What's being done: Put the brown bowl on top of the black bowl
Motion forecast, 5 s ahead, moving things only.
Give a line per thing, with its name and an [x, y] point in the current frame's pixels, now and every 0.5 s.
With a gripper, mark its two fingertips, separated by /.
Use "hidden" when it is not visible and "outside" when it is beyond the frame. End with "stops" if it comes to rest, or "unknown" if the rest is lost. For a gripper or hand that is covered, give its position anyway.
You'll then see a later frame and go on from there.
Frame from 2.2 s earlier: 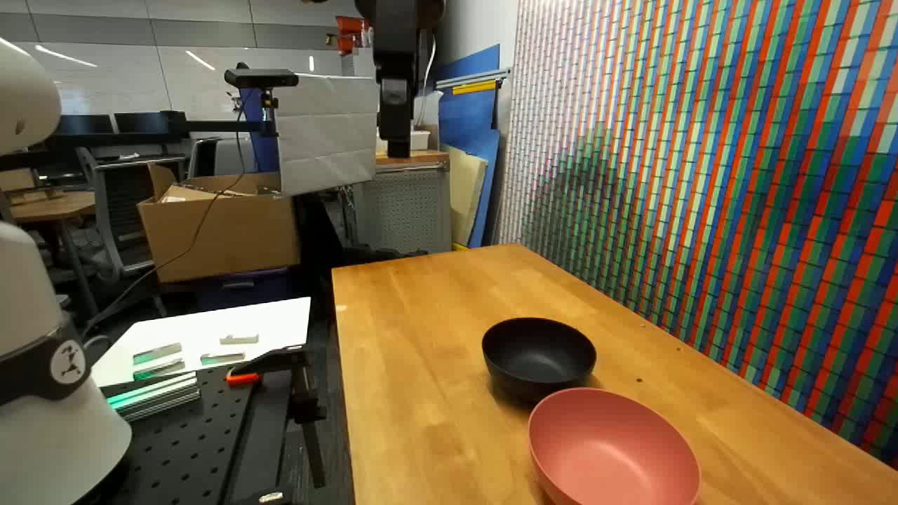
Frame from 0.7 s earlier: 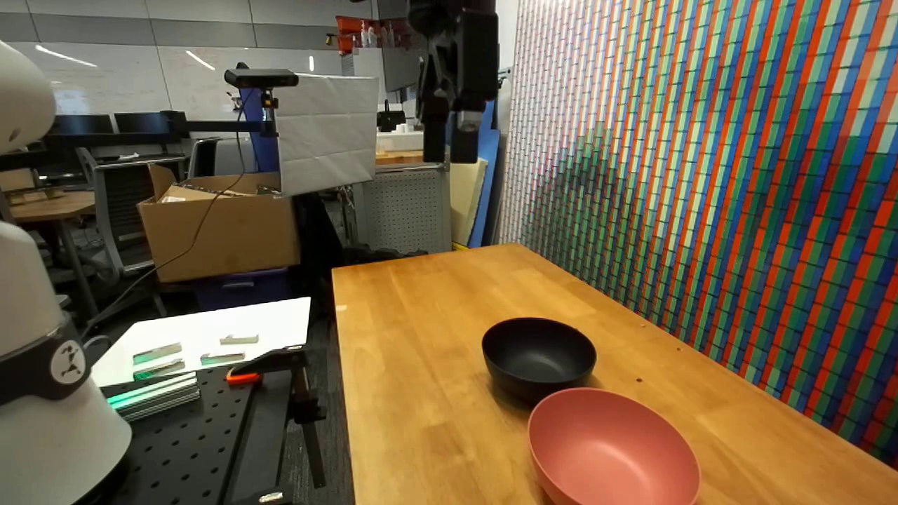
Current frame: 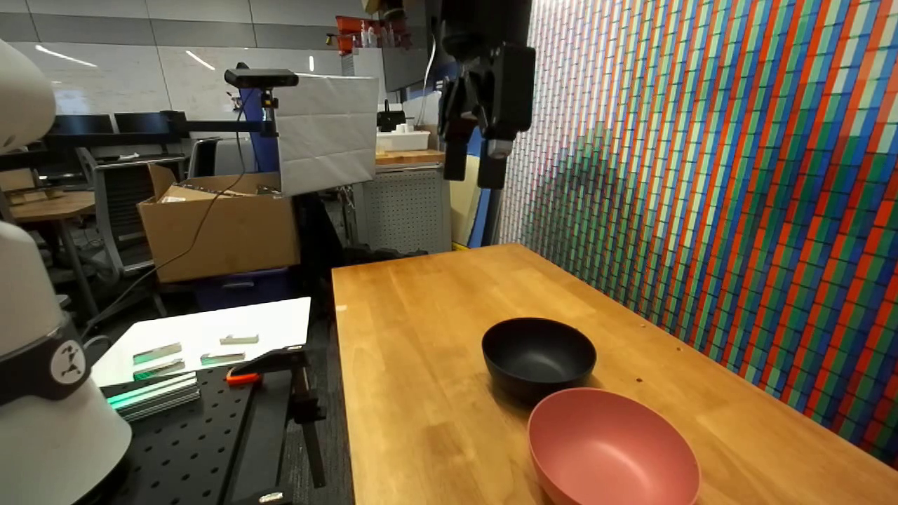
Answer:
reddish-brown bowl: [613, 457] [613, 457] [613, 457] [613, 457] [613, 457] [613, 458] [617, 462] [620, 467] [627, 472] [656, 478] [654, 452]
gripper: [488, 188]/[455, 181] [512, 257]/[475, 238] [556, 300]/[515, 273] [595, 357]/[550, 321] [599, 400]/[558, 360] [612, 408]/[573, 369] [643, 428]/[599, 384] [630, 440]/[592, 398] [612, 435]/[597, 417] [604, 424]/[601, 421] [601, 398]/[599, 396]

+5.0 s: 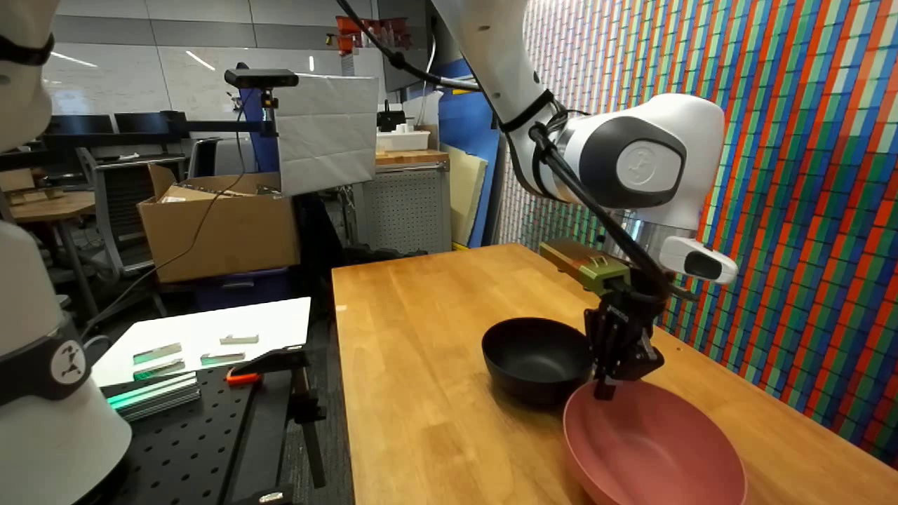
reddish-brown bowl: [654, 452] [651, 385] [596, 361] [546, 342] [536, 337] [534, 345] [537, 350] [540, 355] stops
gripper: [601, 398]/[599, 396] [599, 335]/[597, 333] [540, 310]/[539, 309] [508, 310]/[506, 309] [497, 305]/[495, 304] [497, 316]/[495, 315] [504, 325]/[502, 324] [507, 331]/[495, 324] [522, 329]/[493, 312] [538, 326]/[507, 305] [563, 301]/[530, 279]

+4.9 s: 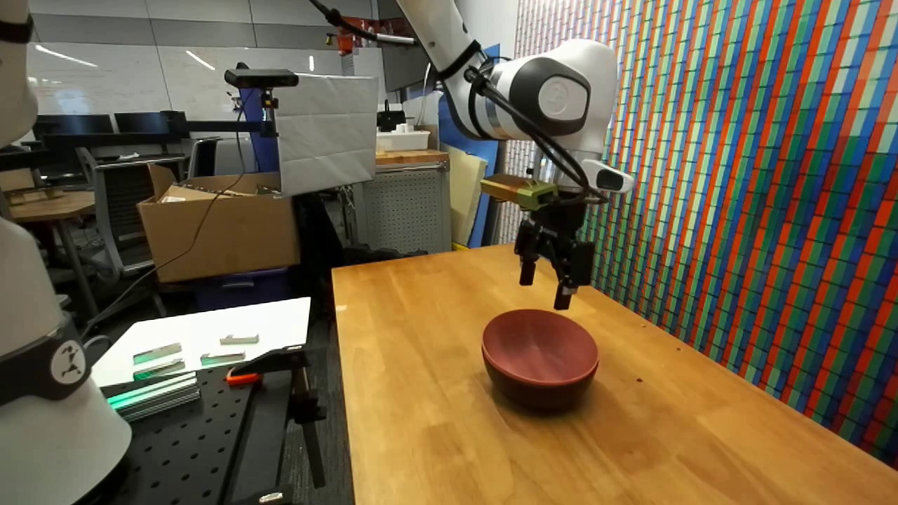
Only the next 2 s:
gripper: [559, 310]/[526, 287] [567, 277]/[533, 257] [567, 248]/[531, 232] [565, 234]/[529, 220] [563, 233]/[527, 219]

